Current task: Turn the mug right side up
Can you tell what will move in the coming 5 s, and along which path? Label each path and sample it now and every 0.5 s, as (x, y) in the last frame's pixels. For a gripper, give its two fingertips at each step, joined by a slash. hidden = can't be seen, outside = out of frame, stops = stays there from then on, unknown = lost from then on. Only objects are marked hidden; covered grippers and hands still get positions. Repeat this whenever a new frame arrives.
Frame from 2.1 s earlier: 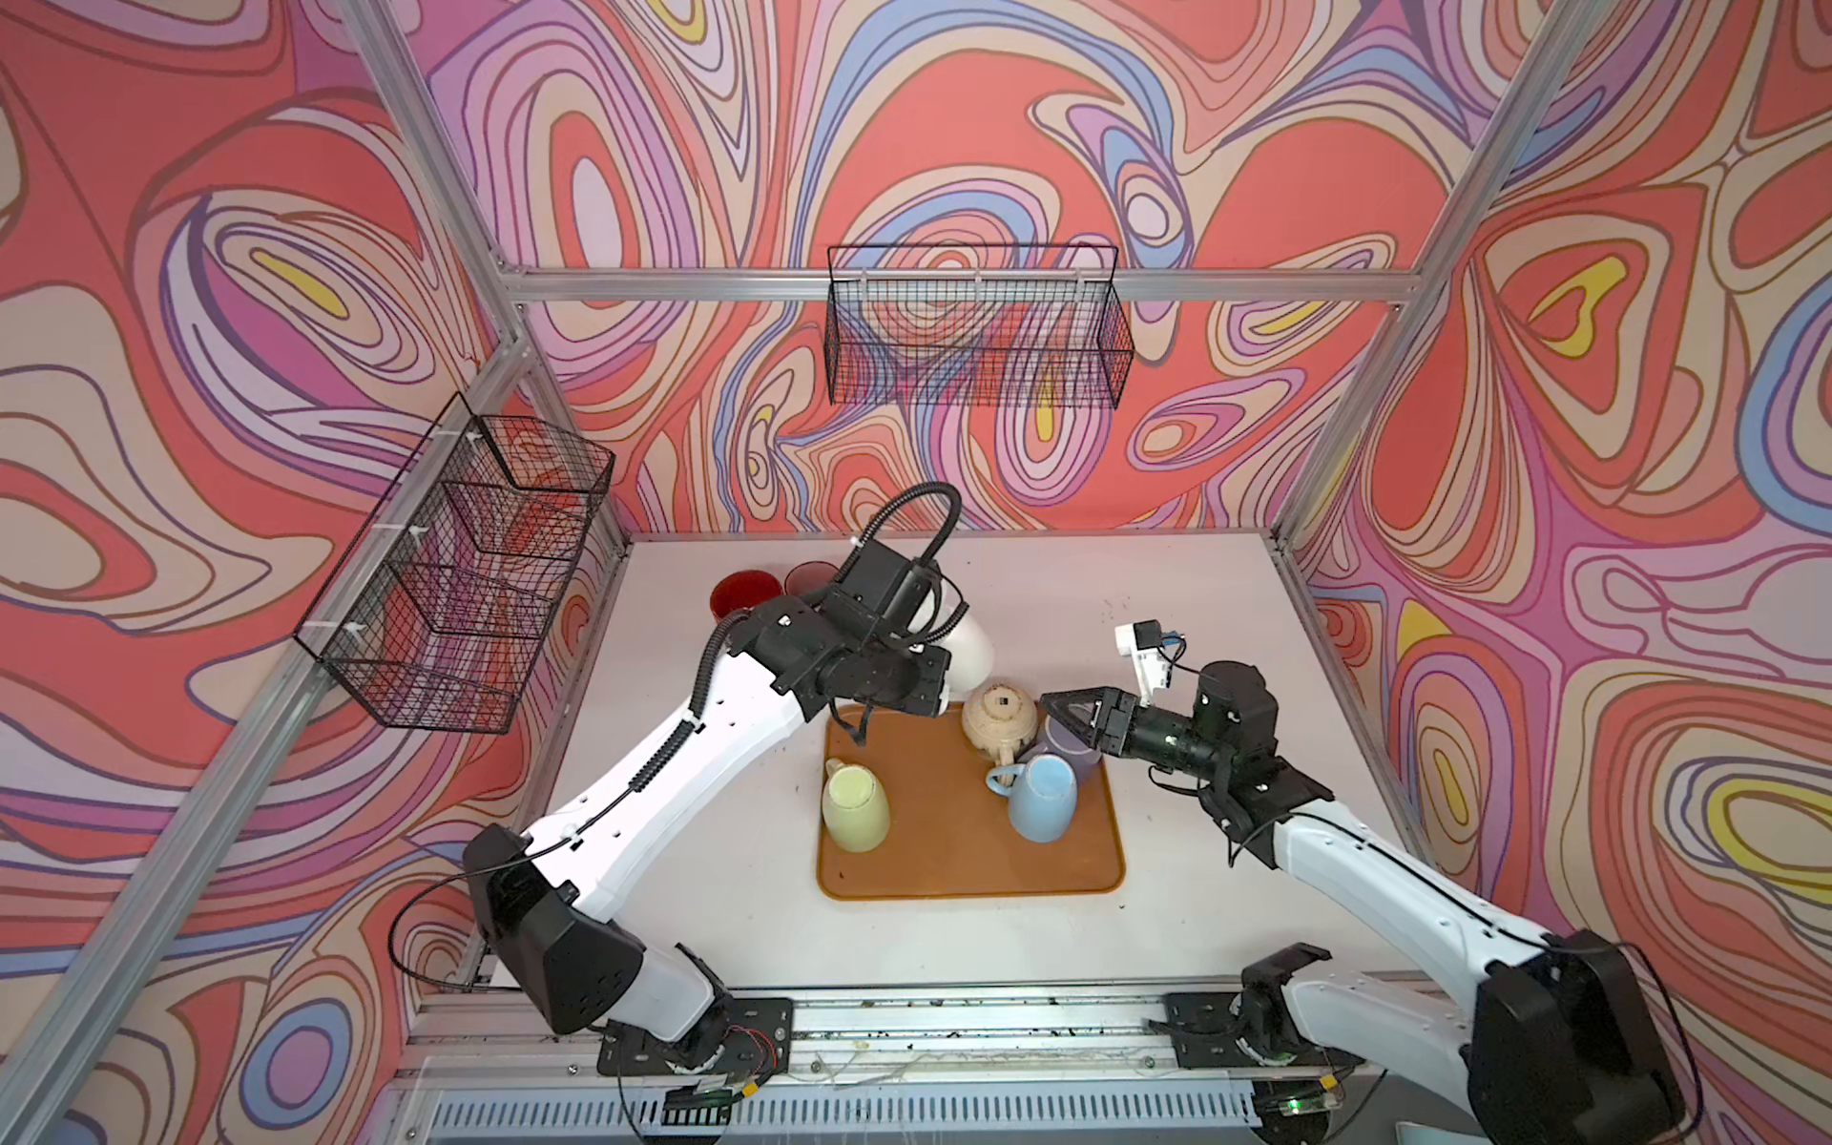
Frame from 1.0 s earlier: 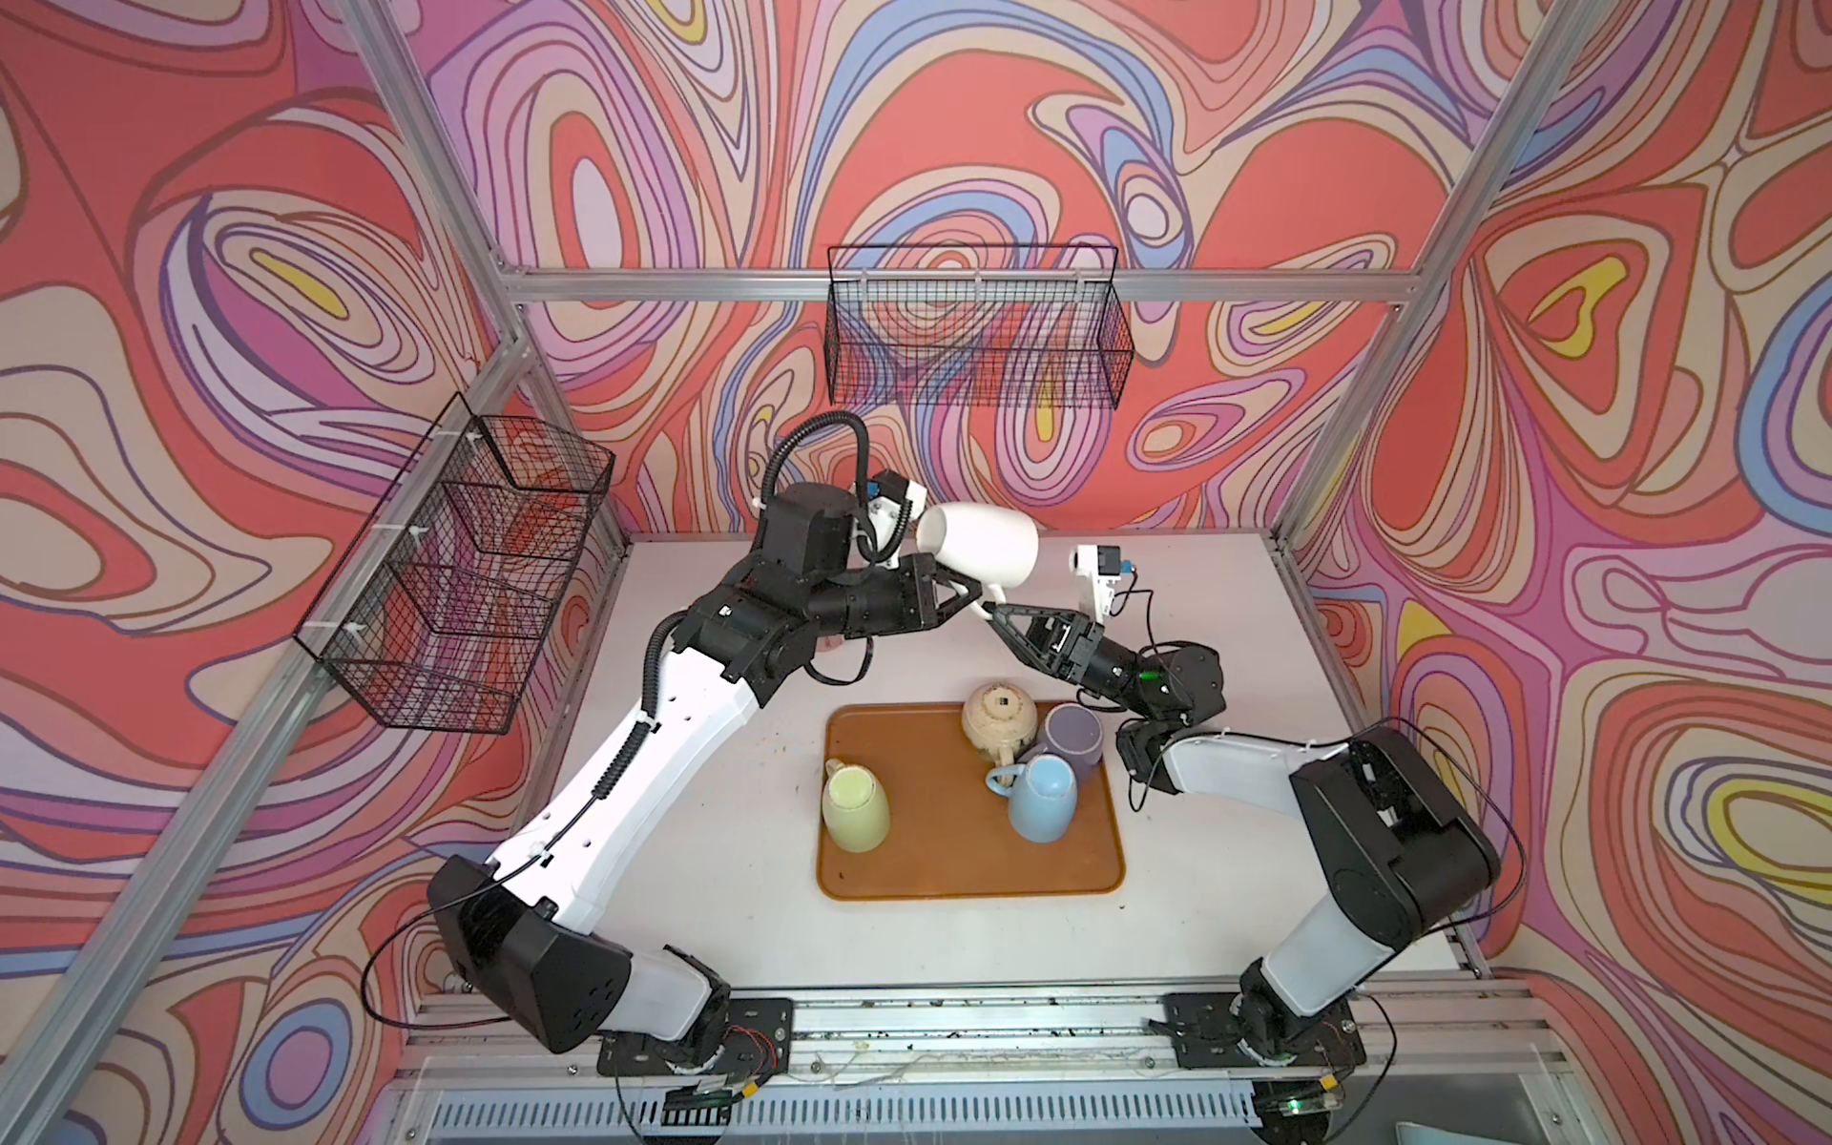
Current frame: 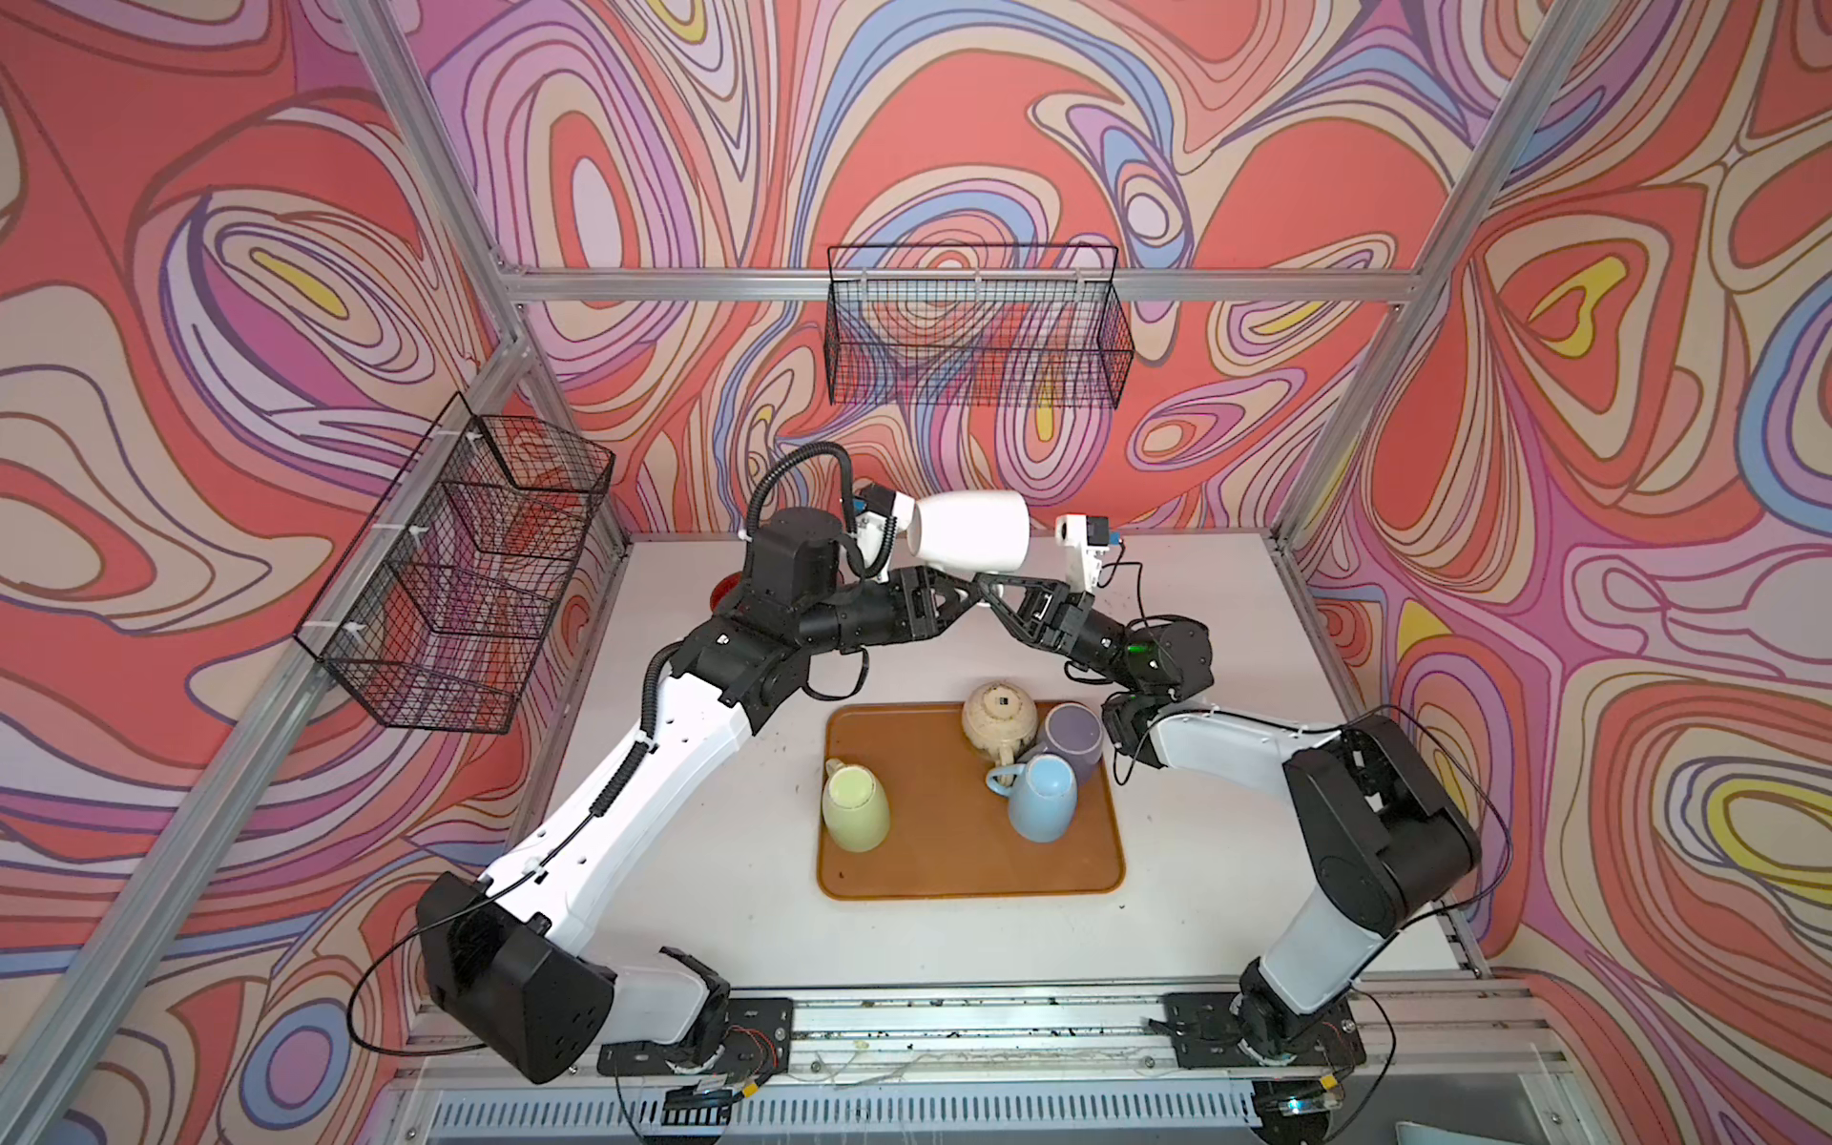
white mug: (970, 532) (950, 550) (924, 565) (897, 580) (876, 593) stops
robot's left gripper: (959, 597)/(979, 593) (870, 649)/(935, 647) (761, 711)/(843, 707) (712, 757)/(798, 752) (711, 758)/(796, 755) (711, 758)/(796, 756) (711, 758)/(796, 756) (749, 760)/(830, 767) (866, 737)/(903, 750) (965, 726)/(990, 735) (996, 740)/(1023, 751)
robot's right gripper: (980, 579)/(977, 579) (966, 586)/(967, 588) (917, 593)/(922, 592) (900, 626)/(905, 624) (892, 627)/(897, 626) (885, 623)/(890, 621) (872, 619)/(888, 613) (884, 611)/(914, 601) (975, 616)/(1010, 608) (1109, 666)/(1147, 668) (1124, 696)/(1162, 700)

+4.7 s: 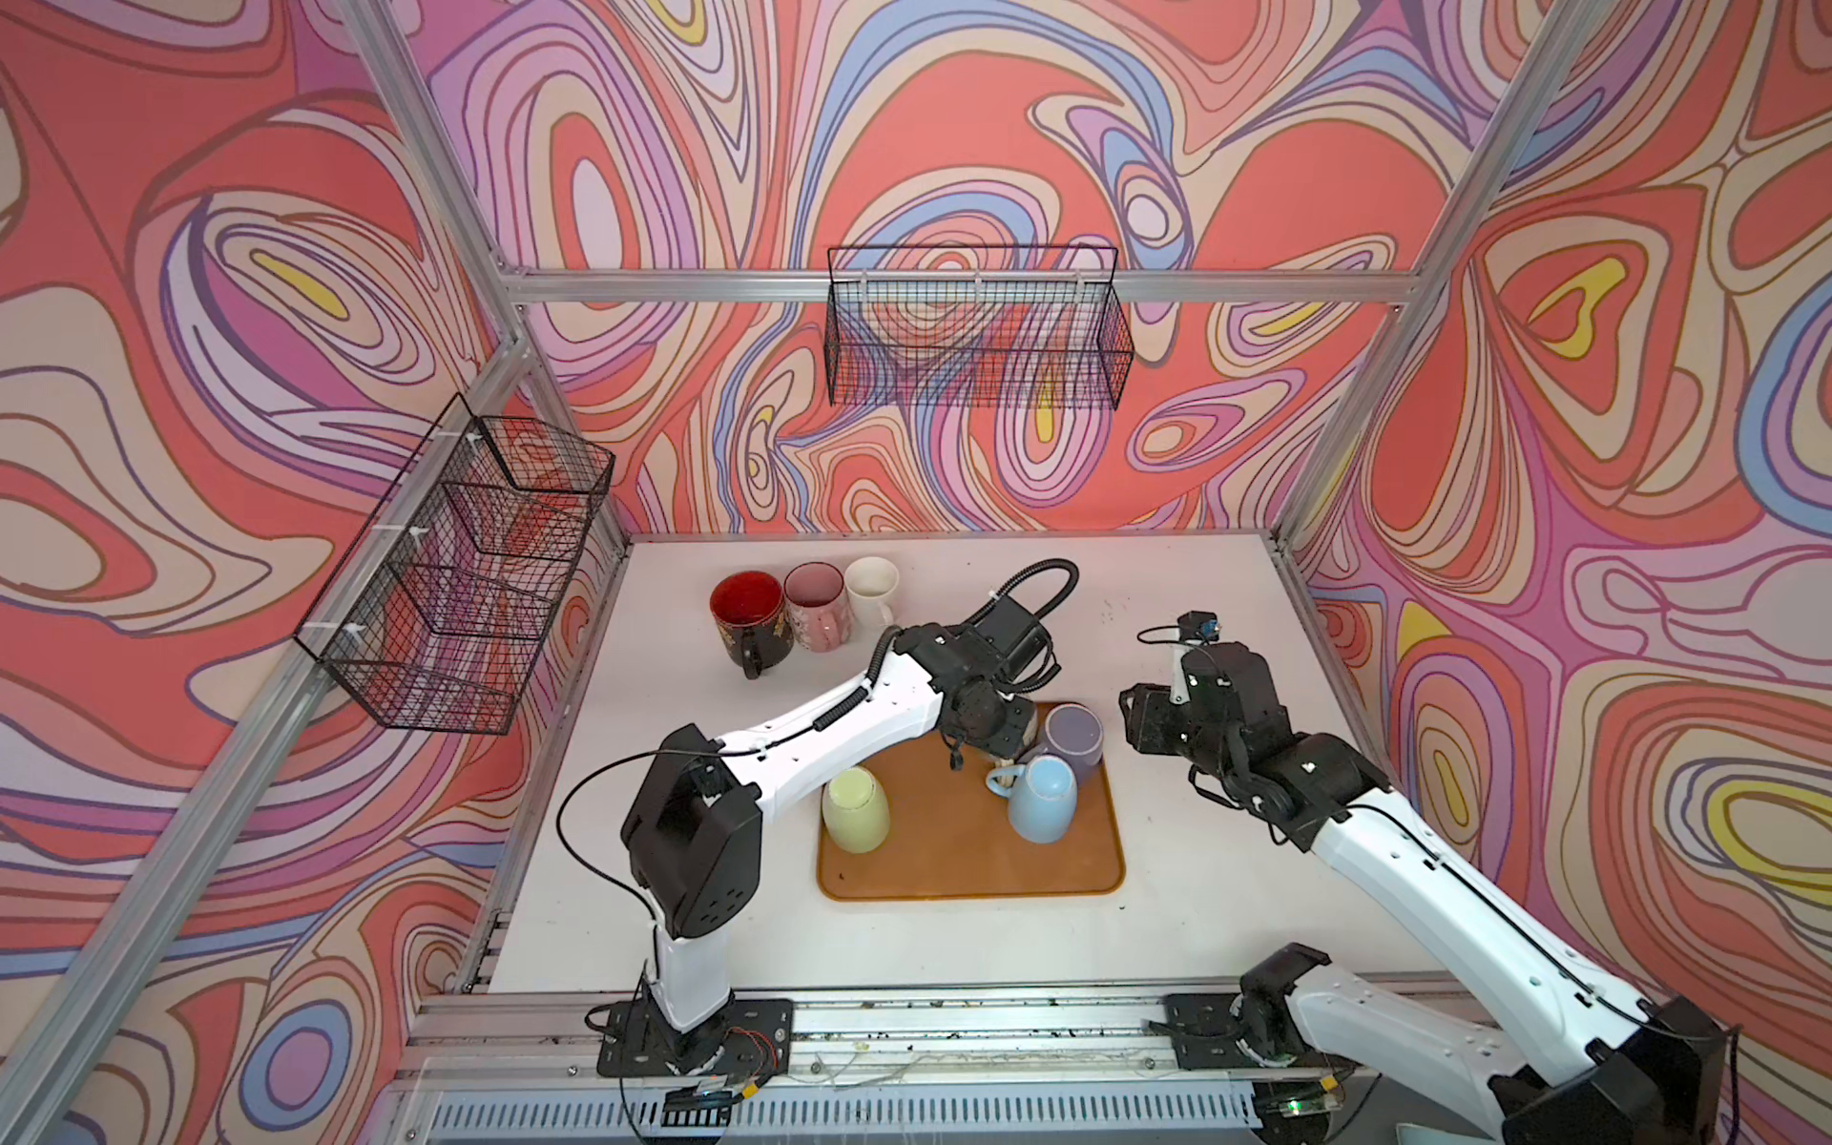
robot's left gripper: (988, 729)/(1014, 739) (1003, 744)/(1029, 755) (997, 760)/(1021, 769) (977, 800)/(999, 809) (977, 774)/(1015, 805) (1005, 776)/(1023, 825) (1028, 777)/(1036, 820) (1032, 782)/(1038, 819) (1020, 796)/(1025, 827) (1020, 799)/(1024, 822) (1020, 806)/(1021, 811)

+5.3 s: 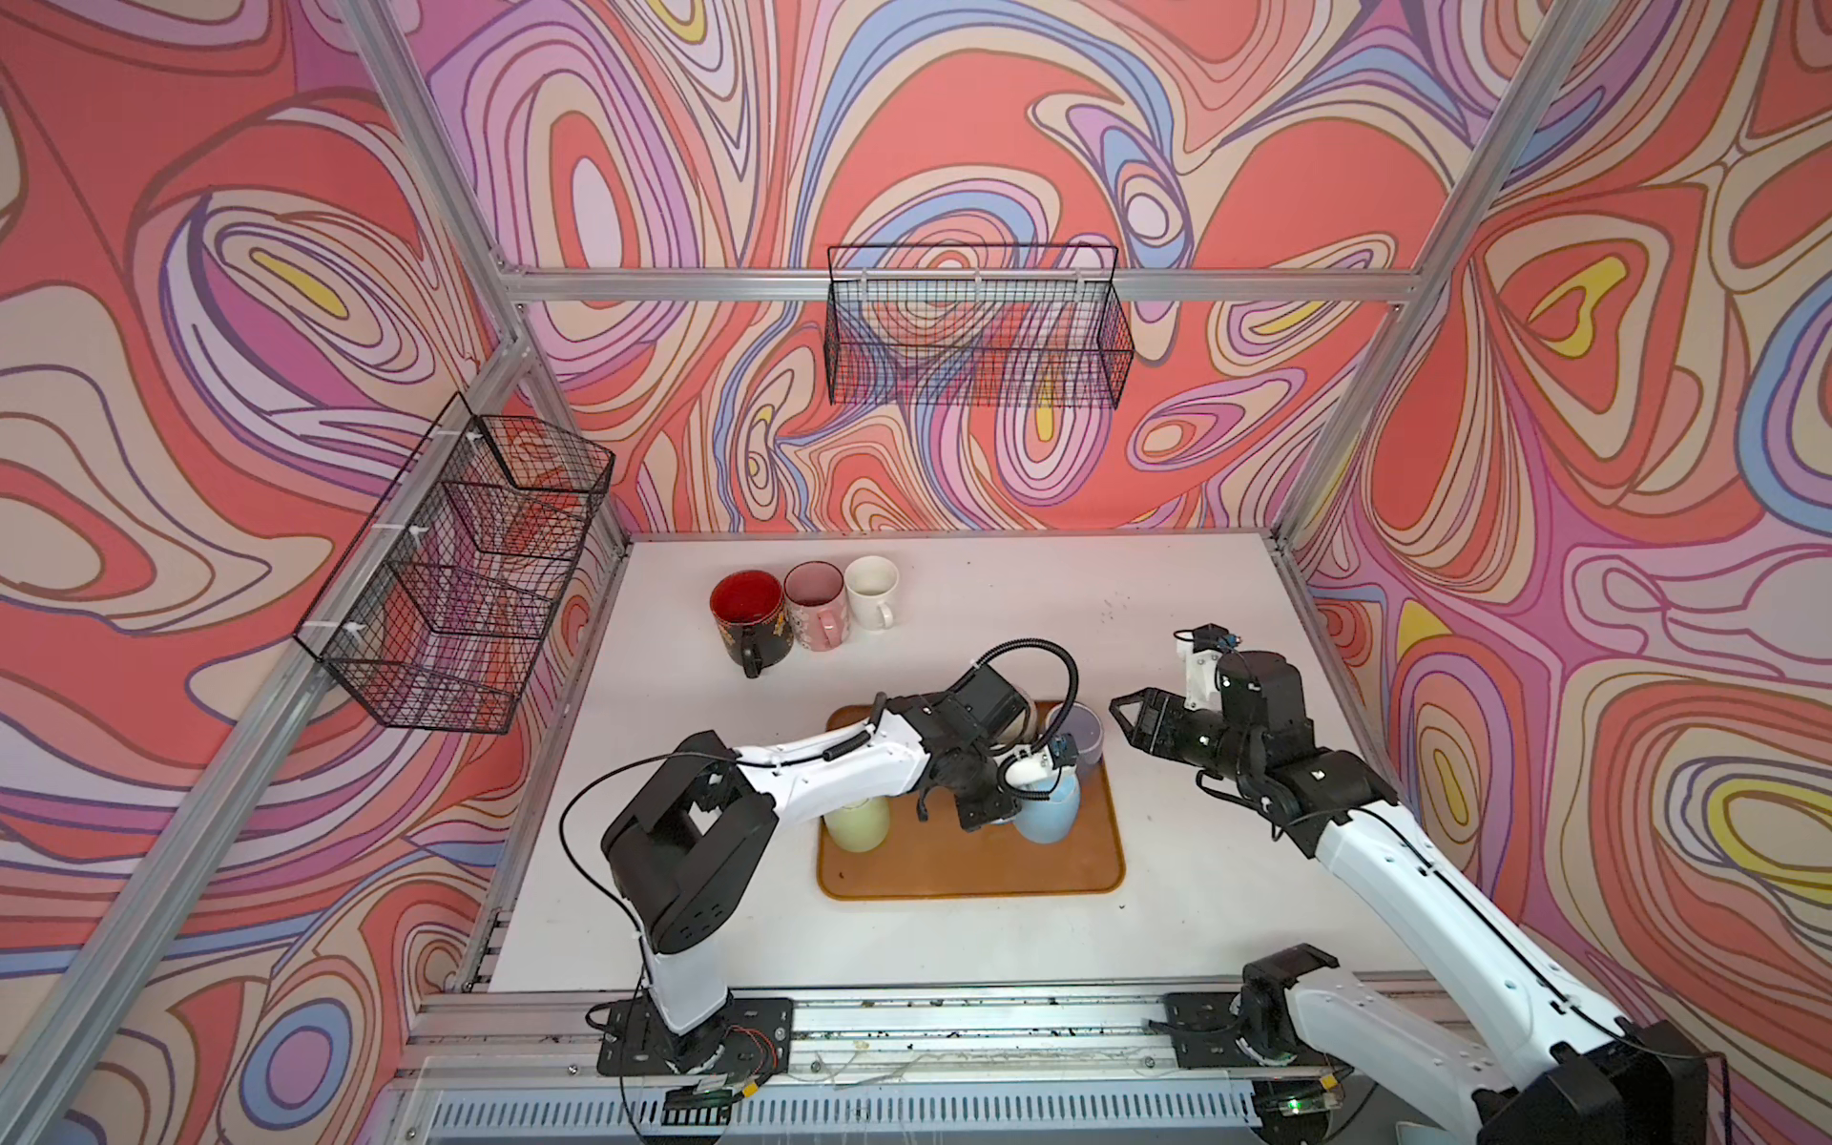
light blue mug: (1045, 801) (1029, 759) (1010, 705) (982, 611) (979, 578) (983, 560) (983, 551) (979, 550) (963, 558) (946, 566) (933, 574)
robot's left gripper: (1011, 800)/(1013, 809) (998, 778)/(1003, 787) (966, 727)/(972, 734) (956, 644)/(961, 647) (972, 610)/(975, 613) (977, 601)/(979, 604) (980, 599)/(981, 602) (978, 601)/(986, 612) (927, 637)/(969, 659) (842, 696)/(909, 712) (784, 732)/(859, 747)
robot's right gripper: (1113, 705)/(1145, 714) (1106, 698)/(1135, 706) (1093, 685)/(1116, 686) (1071, 678)/(1075, 673) (1053, 637)/(1046, 633) (1015, 608)/(1007, 599) (994, 599)/(992, 597) (991, 599)/(990, 598) (981, 598)/(982, 598) (977, 572)/(981, 573) (942, 603)/(947, 602)

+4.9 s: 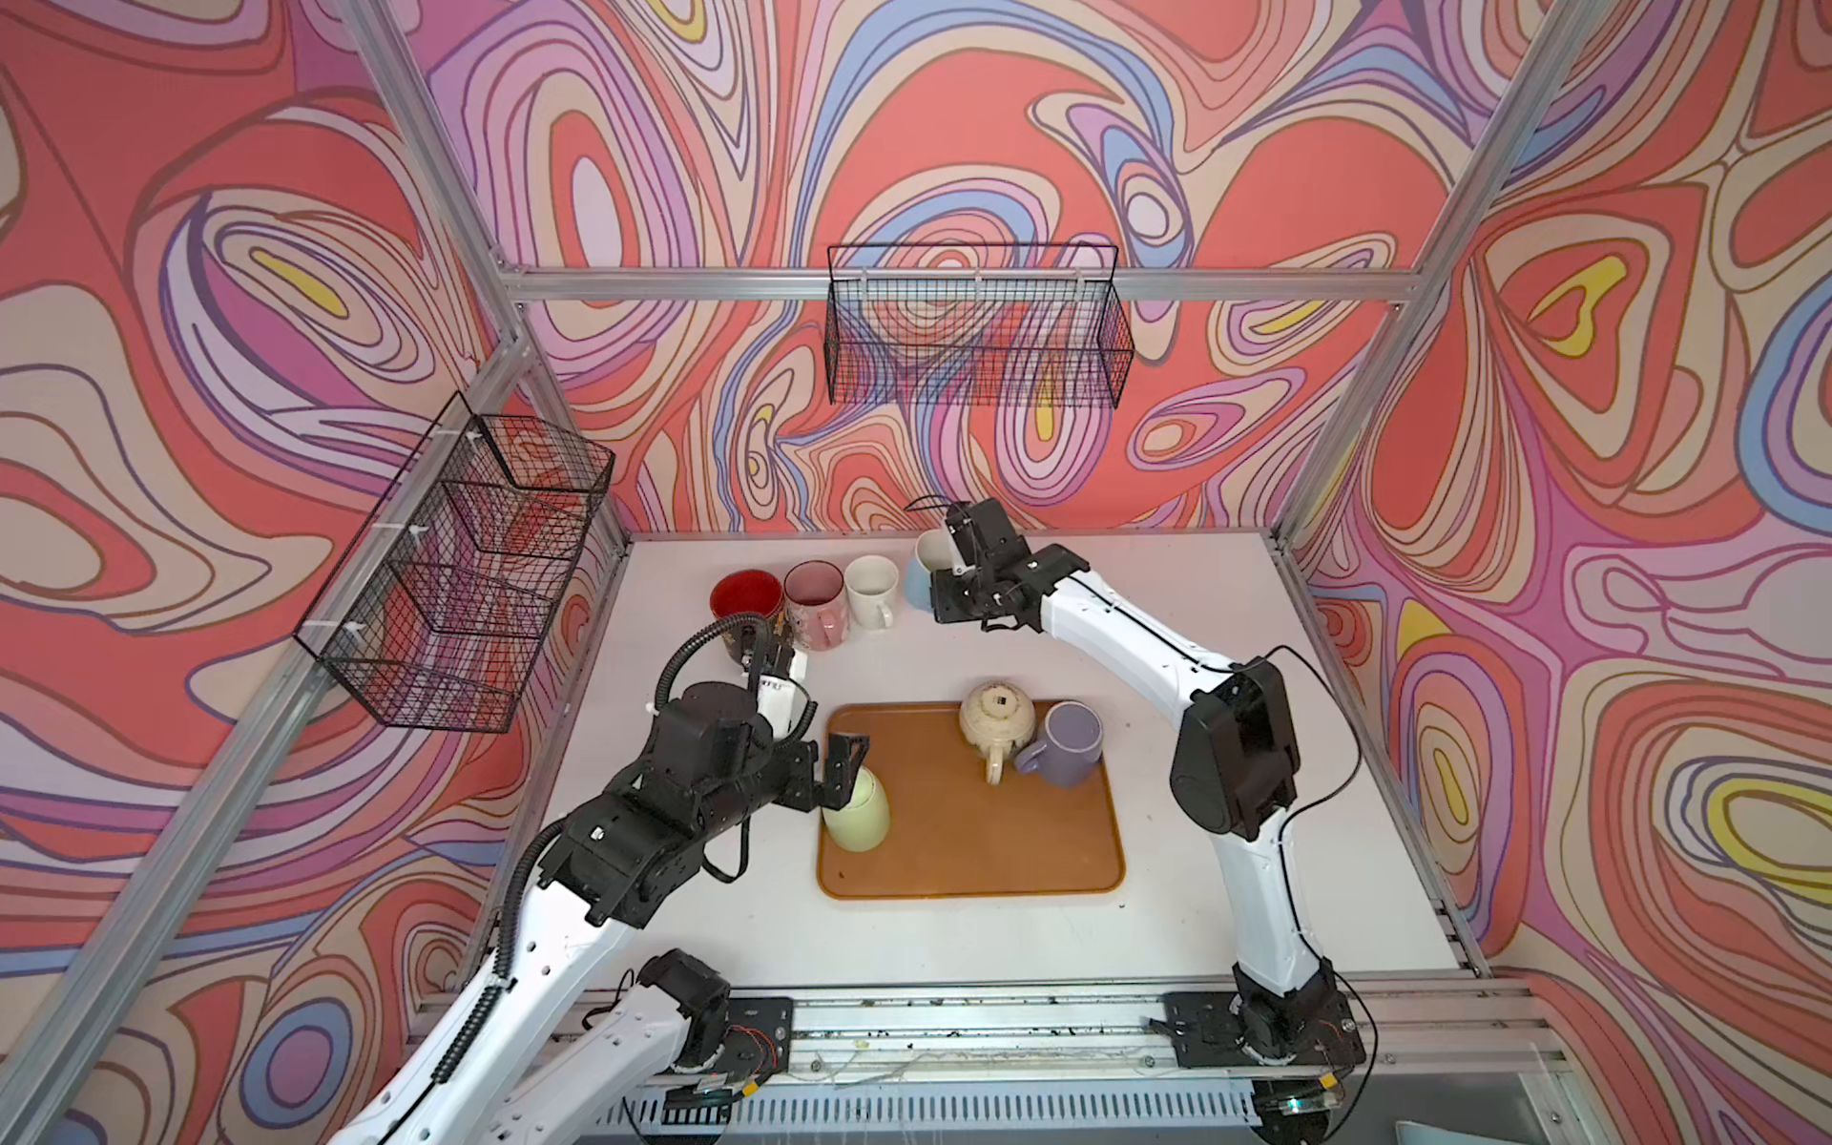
robot's left gripper: (791, 725)/(866, 742) (774, 740)/(850, 755) (766, 738)/(844, 750) (763, 738)/(841, 751) (765, 738)/(843, 753) (774, 742)/(850, 758) (836, 740)/(903, 767) (916, 745)/(971, 771) (968, 745)/(1013, 763) (980, 750)/(1018, 766) (974, 752)/(1001, 762)
robot's right gripper: (942, 598)/(948, 597) (945, 610)/(950, 609) (937, 615)/(942, 614) (931, 614)/(936, 613) (930, 614)/(936, 613) (925, 599)/(944, 596) (962, 594)/(992, 589) (1096, 636)/(1129, 639) (1133, 690)/(1166, 699) stops

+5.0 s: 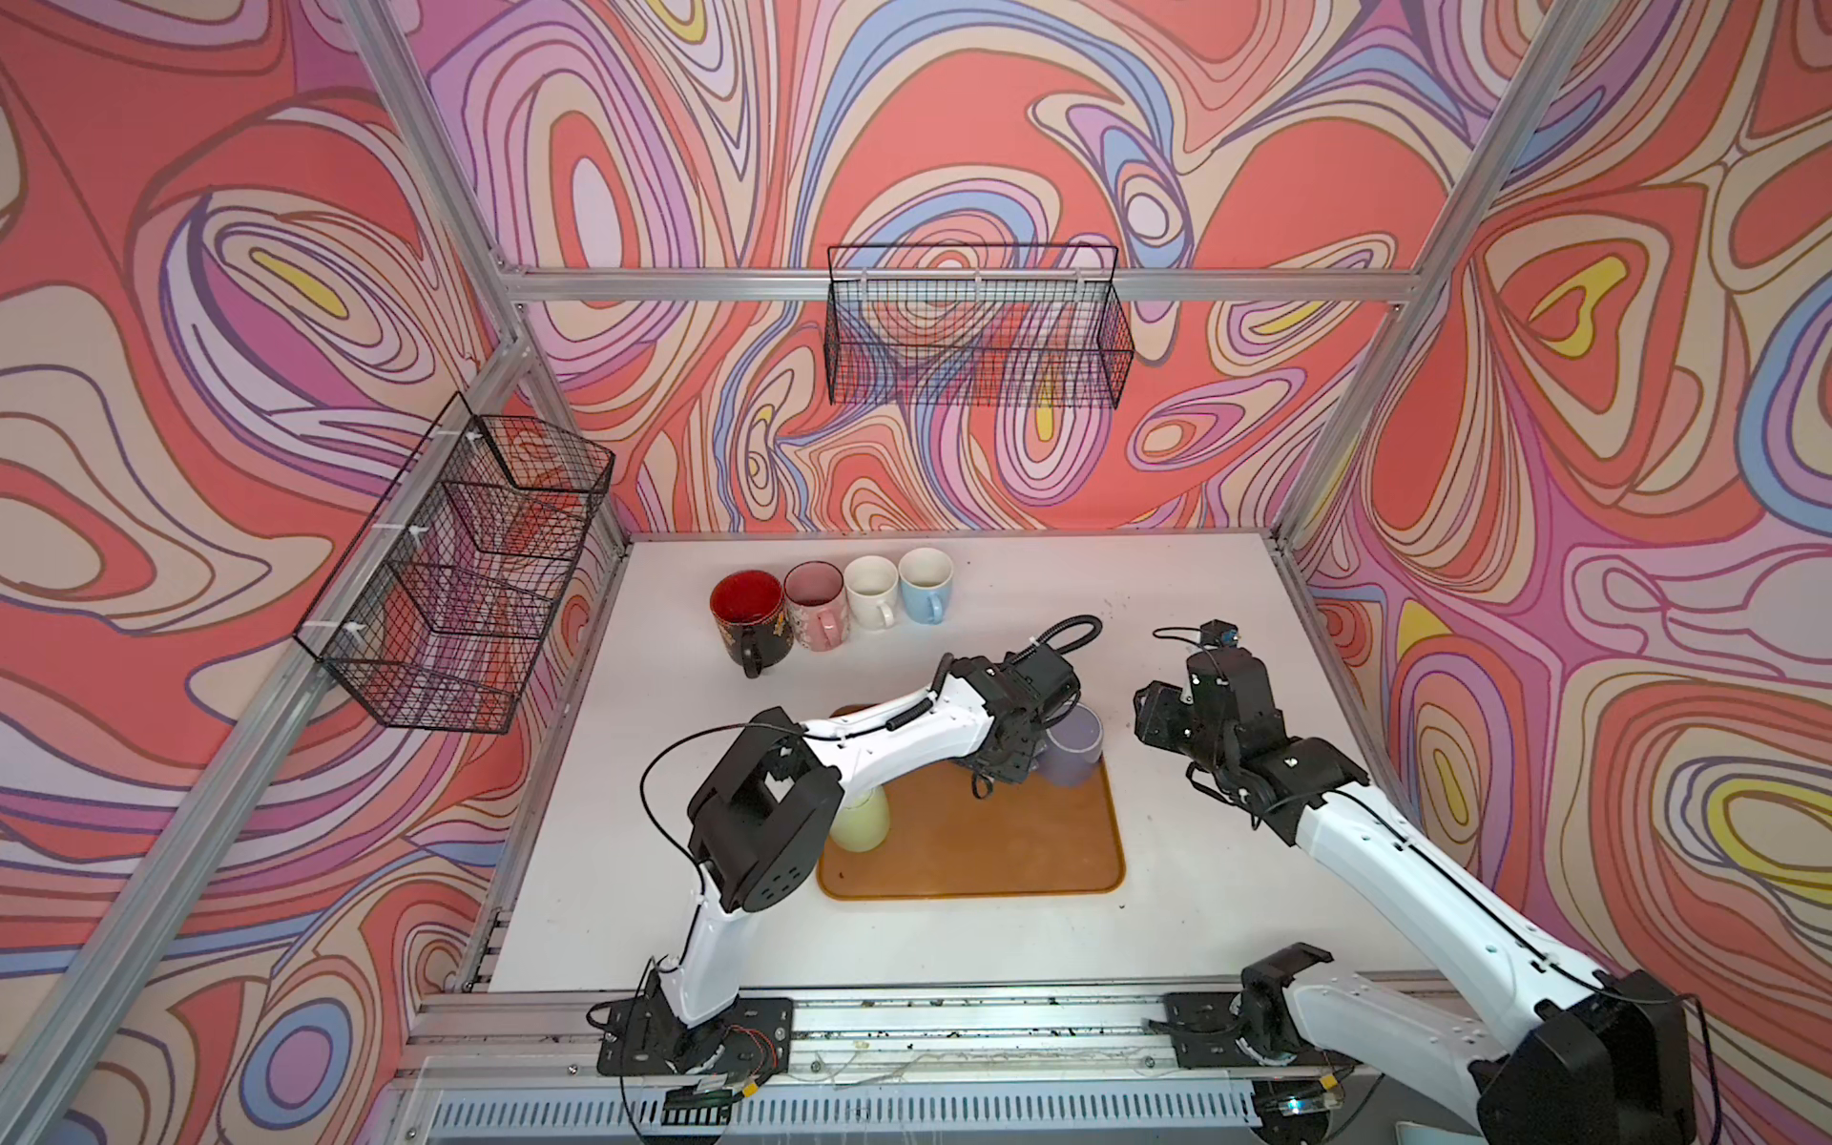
round beige mug: hidden hidden hidden hidden (963, 691) (944, 636) (951, 598) (956, 586) (956, 577) stops
robot's left gripper: (974, 752)/(1001, 762) (979, 759)/(998, 766) (983, 762)/(989, 765) (956, 759)/(967, 763) (943, 723)/(954, 723) (932, 676)/(941, 672) (947, 648)/(953, 642) (954, 630)/(959, 625) stops
robot's right gripper: (1138, 696)/(1171, 706) (1138, 697)/(1170, 706) (1137, 697)/(1169, 706) (1120, 698)/(1151, 706) (1087, 691)/(1113, 695) (1048, 694)/(1060, 701) (993, 692)/(998, 702) (978, 645)/(979, 655) (970, 623)/(969, 630) (960, 614)/(959, 622) (956, 615)/(956, 618)

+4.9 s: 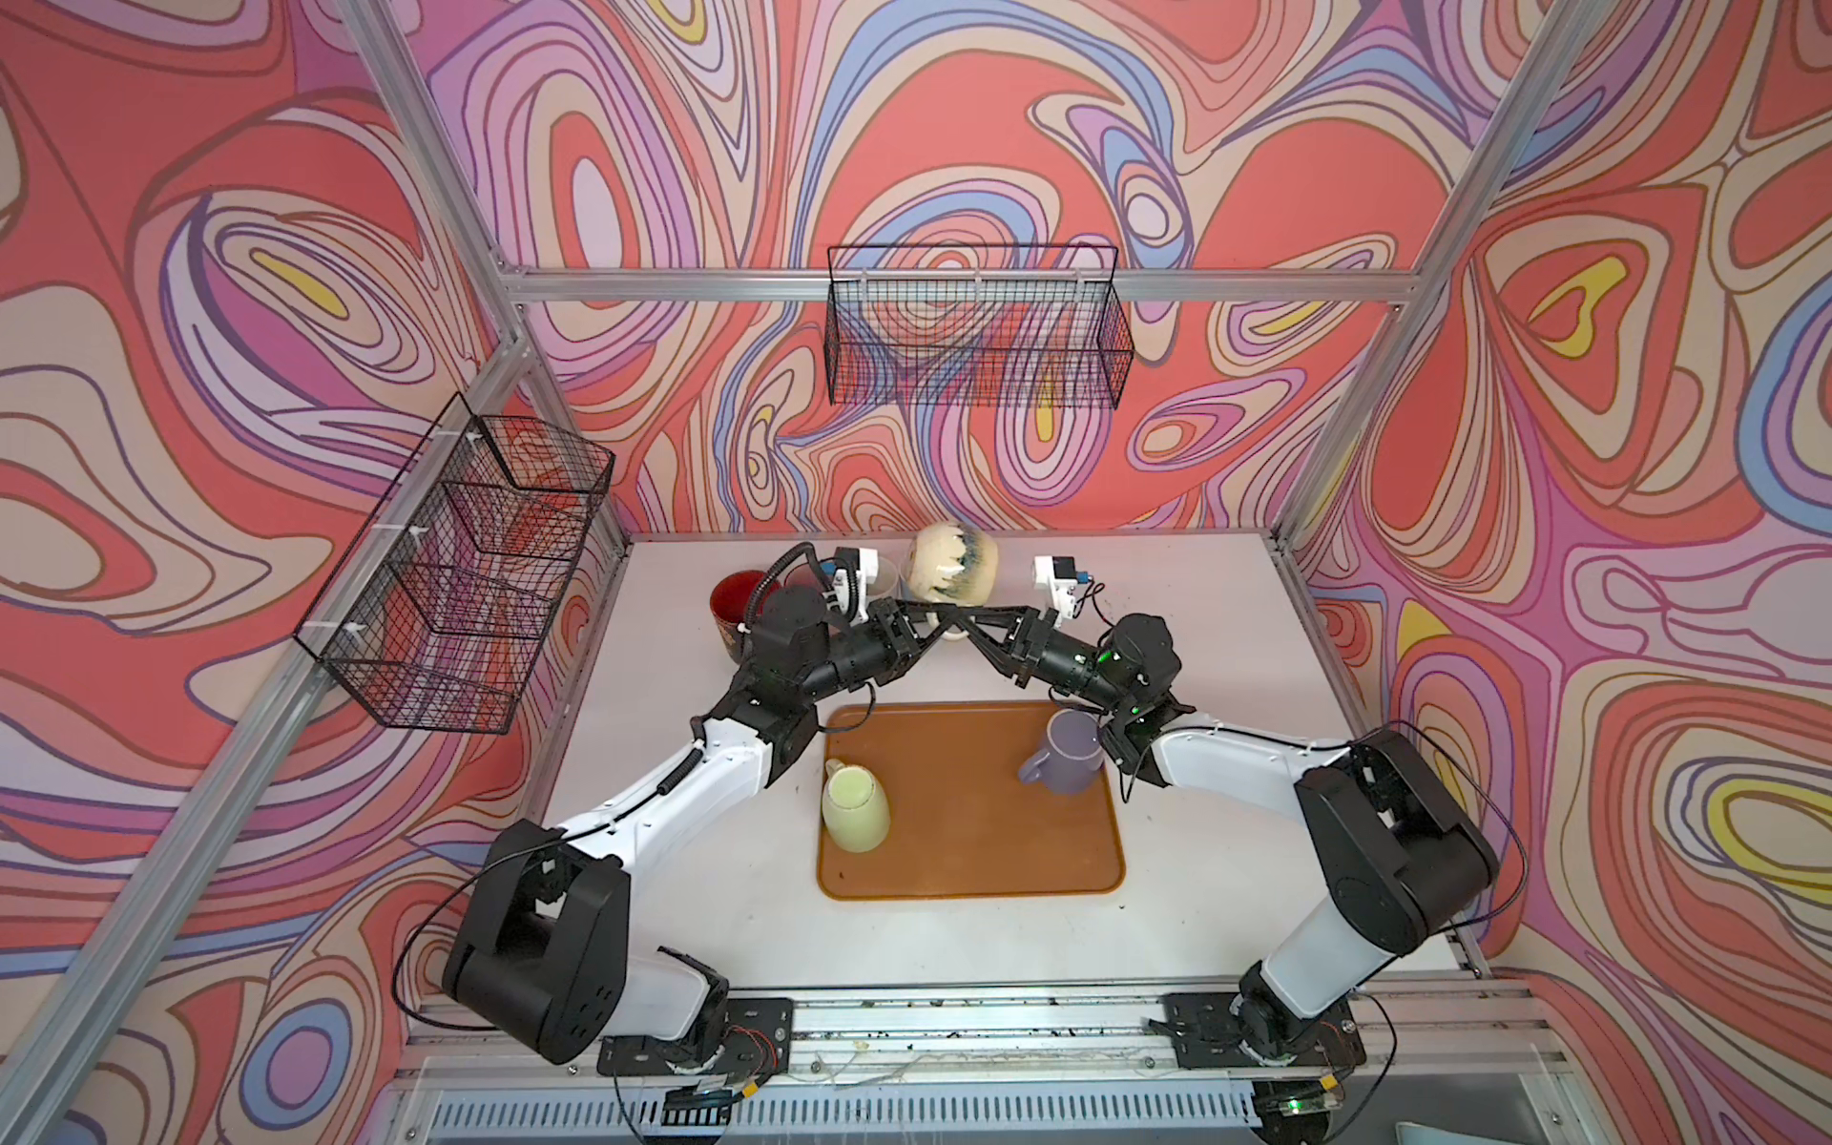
round beige mug: (953, 567) (951, 574) (949, 591) (953, 601) (956, 614) (975, 595) stops
robot's left gripper: (954, 619)/(959, 613) (953, 625)/(956, 619) (949, 641)/(961, 630) (941, 650)/(958, 637) (916, 666)/(940, 654) (869, 696)/(905, 687) (790, 717)/(856, 715) (748, 739)/(828, 743) (743, 751)/(823, 757) stops
robot's right gripper: (957, 615)/(956, 618) (955, 619)/(955, 623) (956, 634)/(957, 638) (961, 640)/(962, 644) (968, 654)/(970, 659) (984, 633)/(987, 637) (1000, 601)/(1006, 604) (1008, 613)/(1014, 614) (999, 609)/(1006, 609) stops

